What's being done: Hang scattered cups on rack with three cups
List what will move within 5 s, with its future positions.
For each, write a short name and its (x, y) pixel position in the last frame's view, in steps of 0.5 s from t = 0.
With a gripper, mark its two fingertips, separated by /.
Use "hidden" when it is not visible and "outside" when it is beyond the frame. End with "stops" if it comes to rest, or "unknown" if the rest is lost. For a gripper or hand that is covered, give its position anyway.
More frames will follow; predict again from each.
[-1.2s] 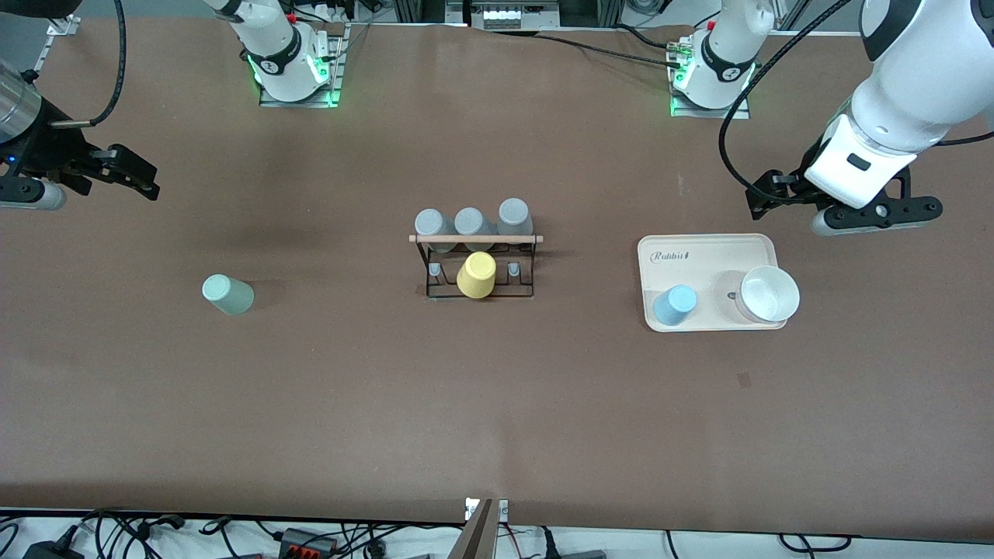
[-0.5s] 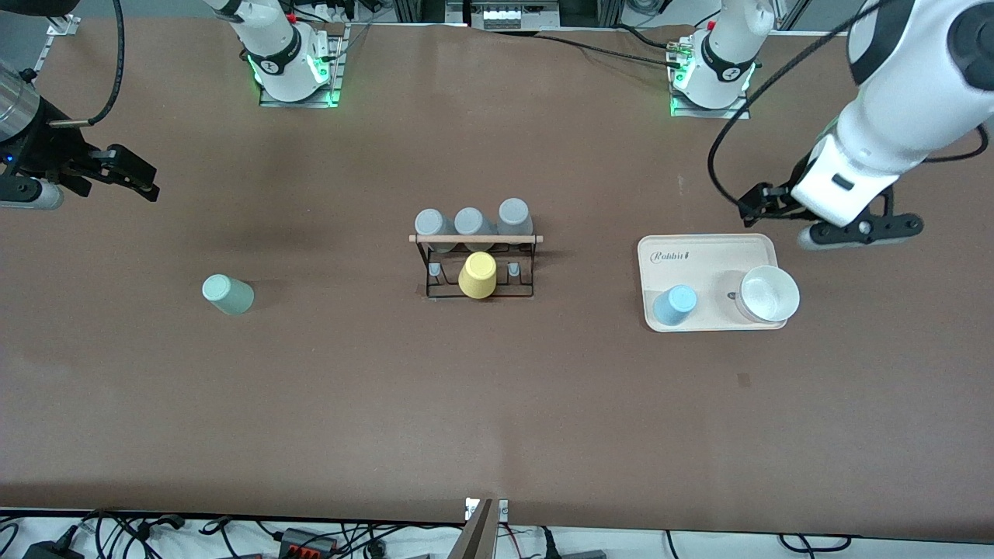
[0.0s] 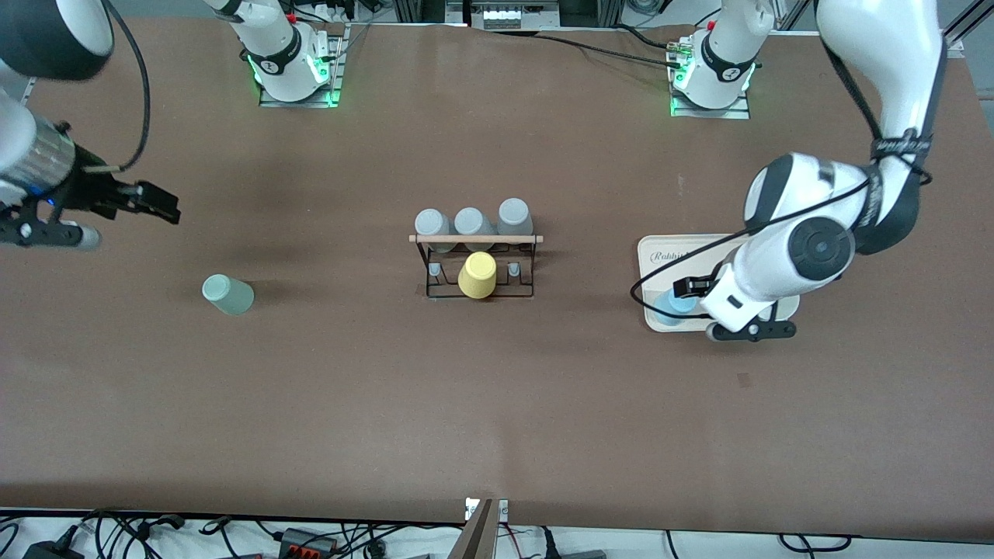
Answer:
pale green cup: (228, 293) (228, 293) (228, 293) (228, 293) (229, 295) (233, 302) (245, 303) (247, 302) (250, 300) (260, 299) (269, 297)
light blue cup: (674, 304) hidden hidden hidden hidden (643, 311) (584, 290) (535, 269) (519, 267) (517, 272) (514, 277)
robot's left gripper: (683, 294)/(731, 291) (674, 302)/(720, 302) (668, 298)/(712, 298) (666, 301)/(705, 301) (668, 302)/(697, 302) (640, 308)/(669, 303) (571, 291)/(597, 275) (523, 269)/(548, 251) (510, 262)/(535, 246) (506, 266)/(532, 251) (506, 270)/(535, 253)
robot's right gripper: (117, 215)/(175, 219) (158, 276)/(206, 279) (191, 292)/(234, 292) (199, 290)/(241, 288) (203, 291)/(233, 289) (207, 298)/(237, 295) (226, 295)/(261, 294) (224, 294)/(259, 294) (220, 292)/(255, 292) (220, 291)/(255, 291) (240, 288)/(275, 287)

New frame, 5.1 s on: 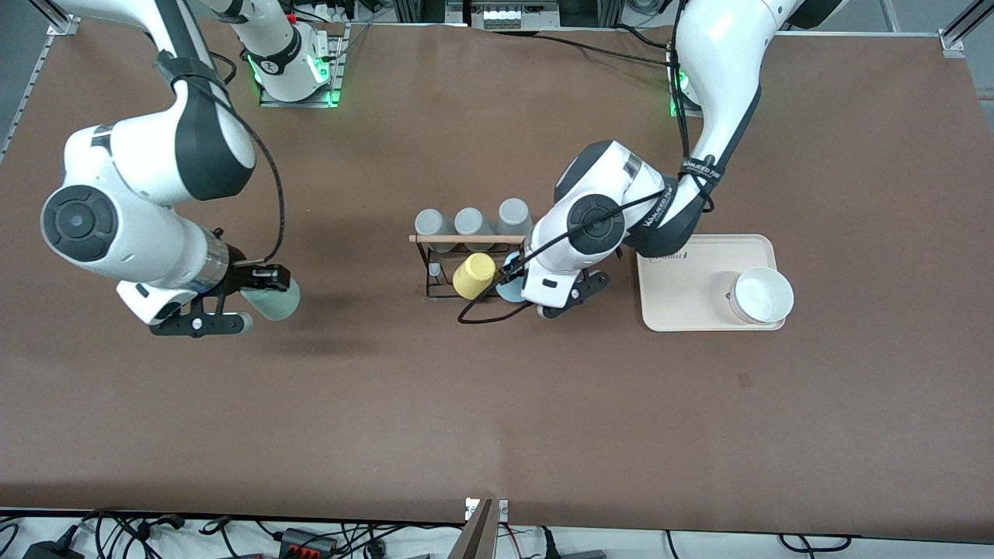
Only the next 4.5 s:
pale green cup: (270, 297) (340, 292) (410, 287) (425, 282) (436, 278) stops
robot's left gripper: (507, 274)/(539, 255) (591, 316)/(635, 293) (699, 290)/(752, 274) (732, 253)/(789, 239) (755, 235)/(811, 226) (764, 233)/(821, 224) (770, 226)/(829, 218) stops
robot's right gripper: (246, 287)/(281, 286) (307, 273)/(343, 277) (387, 272)/(421, 277) (410, 270)/(443, 276) (413, 267)/(444, 272) (420, 265)/(450, 270) (404, 274)/(450, 279) (228, 286)/(282, 297) (93, 241)/(155, 251) (105, 205)/(164, 214)

